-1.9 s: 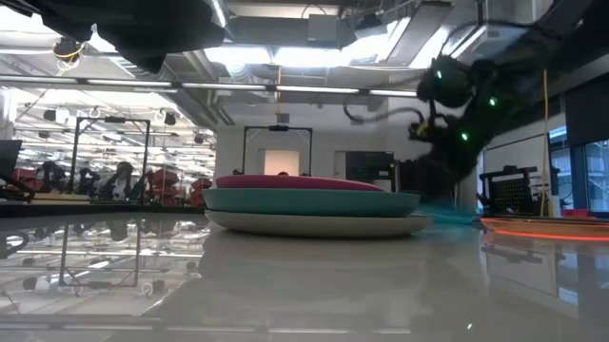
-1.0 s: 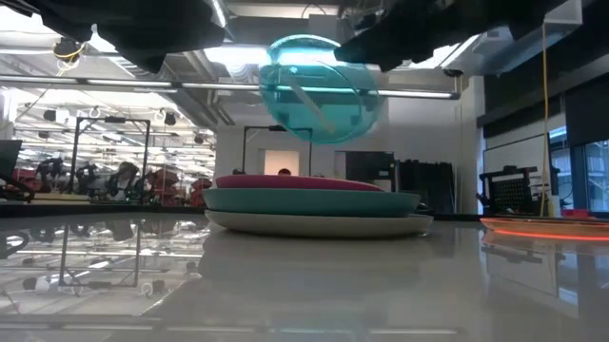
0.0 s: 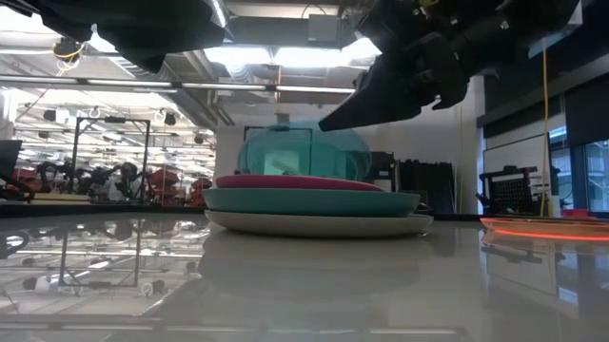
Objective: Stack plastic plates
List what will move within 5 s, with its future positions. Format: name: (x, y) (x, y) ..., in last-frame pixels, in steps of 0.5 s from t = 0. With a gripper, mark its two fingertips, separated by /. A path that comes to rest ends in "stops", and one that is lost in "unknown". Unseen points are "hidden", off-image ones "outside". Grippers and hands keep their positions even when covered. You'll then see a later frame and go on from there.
translucent orange plate: (551, 228) (551, 228) (551, 228) (551, 228) (545, 224) (498, 225) (434, 190) (368, 145) (322, 126) (311, 154) hidden
robot's right gripper: (323, 128)/(322, 128) (328, 116)/(323, 117) (454, 146)/(445, 148) (531, 213)/(523, 209) (522, 238)/(515, 230) (514, 234)/(513, 233) (461, 189)/(461, 189) (404, 139)/(404, 139) (335, 87)/(335, 87) (330, 142)/(330, 142) (337, 160)/(334, 158)

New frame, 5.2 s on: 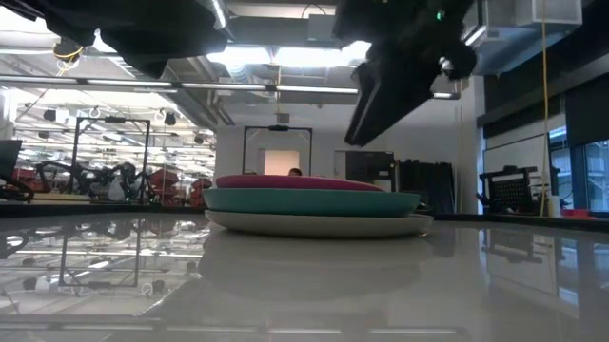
translucent pink plate: hidden hidden hidden hidden hidden hidden (450, 135) (320, 122) (305, 166) hidden hidden
robot's left gripper: (224, 42)/(213, 27) (238, 49)/(228, 34) (238, 51)/(227, 35) (240, 55)/(230, 40) (239, 57)/(229, 43) (229, 64)/(216, 51) outside (160, 1)/outside (160, 5)/outside (182, 15)/outside outside
robot's right gripper: (355, 146)/(349, 145) (496, 84)/(476, 103) outside outside outside outside (438, 120)/(438, 120) (348, 117)/(348, 117) (343, 175)/(343, 175) (342, 164)/(345, 170) (359, 103)/(359, 109)

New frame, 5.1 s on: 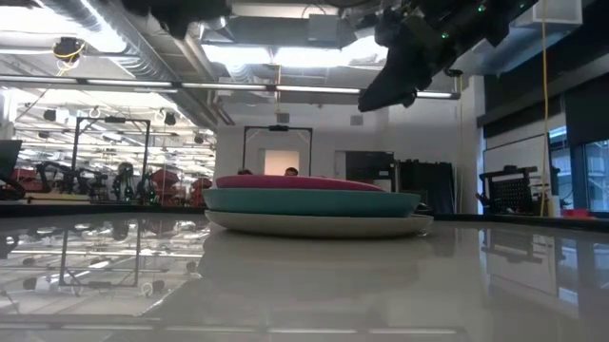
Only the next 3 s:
robot's left gripper: (230, 6)/outside (194, 75)/(193, 73) (175, 82)/(175, 82) (169, 80)/(169, 80) (167, 81)/(167, 81) (166, 101)/(166, 101) (167, 103)/(167, 103)
robot's right gripper: (361, 101)/(361, 107) (379, 130)/(378, 133) (421, 104)/(420, 105) (462, 87)/(462, 87) (477, 94)/(477, 95) (478, 102)/(478, 102) (478, 102)/(478, 102)

